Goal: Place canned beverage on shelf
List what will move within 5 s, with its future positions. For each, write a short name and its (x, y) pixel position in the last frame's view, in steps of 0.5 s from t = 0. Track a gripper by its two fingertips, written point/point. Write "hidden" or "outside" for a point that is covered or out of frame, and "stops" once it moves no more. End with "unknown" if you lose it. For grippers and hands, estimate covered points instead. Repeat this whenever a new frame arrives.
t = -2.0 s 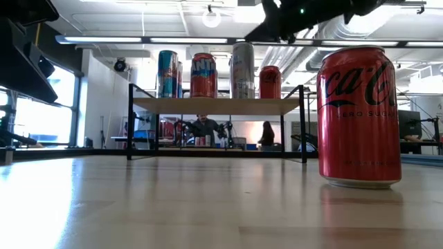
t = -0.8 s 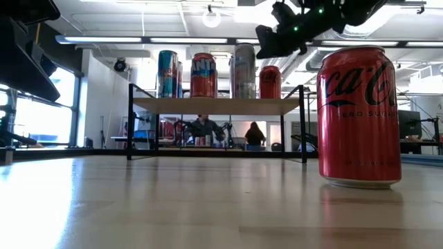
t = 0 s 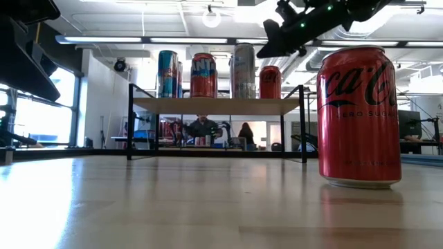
robot's left gripper: (55, 98)/(55, 98) (55, 97)/(55, 97) (58, 96)/(58, 96) (59, 96)/(59, 96) (58, 96)/(58, 96) (58, 96)/(58, 96) (58, 96)/(58, 96) (58, 96)/(58, 96) (59, 94)/(59, 94) (57, 95)/(57, 95) (102, 69)/(102, 69)
robot's right gripper: (258, 55)/(258, 55) (250, 66)/(250, 66) (246, 41)/(248, 42) (231, 38)/(246, 44) (232, 47)/(249, 51) (231, 48)/(246, 54) (230, 49)/(240, 54) (233, 49)/(239, 56) (236, 48)/(241, 55) (235, 42)/(242, 51) (250, 22)/(256, 29)

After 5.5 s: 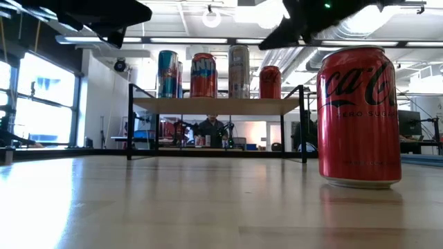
red Coca-Cola Zero can: (359, 117) (359, 117) (359, 117) (357, 117) (354, 118) (342, 112) (311, 75) (284, 43) (273, 62) (272, 76) (273, 77)
robot's left gripper: (150, 14)/(149, 14) (154, 30)/(154, 30) (154, 29)/(154, 29) (153, 29)/(153, 29) (153, 29)/(153, 29) (153, 29)/(153, 29) (154, 24)/(154, 24) (154, 24)/(154, 24) (154, 24)/(154, 24) (158, 22)/(158, 22) (158, 20)/(158, 20)
robot's right gripper: (259, 46)/(259, 46) (293, 38)/(293, 38) (336, 6)/(329, 24) (346, 34)/(332, 61) (345, 57)/(331, 79) (326, 76)/(318, 92) (297, 16)/(289, 39) (280, 16)/(279, 30) (265, 50)/(263, 57) (266, 60)/(265, 66) (265, 54)/(266, 61)

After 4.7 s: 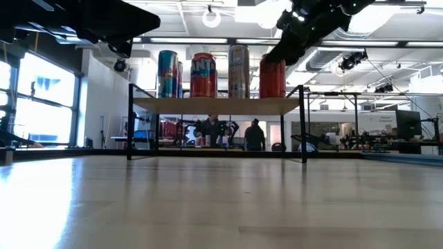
robot's left gripper: (158, 21)/(158, 21) (158, 20)/(158, 20) (165, 23)/(165, 23) (144, 15)/(144, 15) (134, 31)/(134, 31) (121, 51)/(121, 51) (115, 48)/(115, 48) (121, 65)/(121, 65) stops
robot's right gripper: (265, 60)/(265, 68) (269, 43)/(270, 51) (279, 13)/(280, 18) (287, 38)/(287, 39) (306, 53)/(306, 53) (328, 61)/(328, 61) (336, 58)/(336, 58) (336, 71)/(336, 71) stops

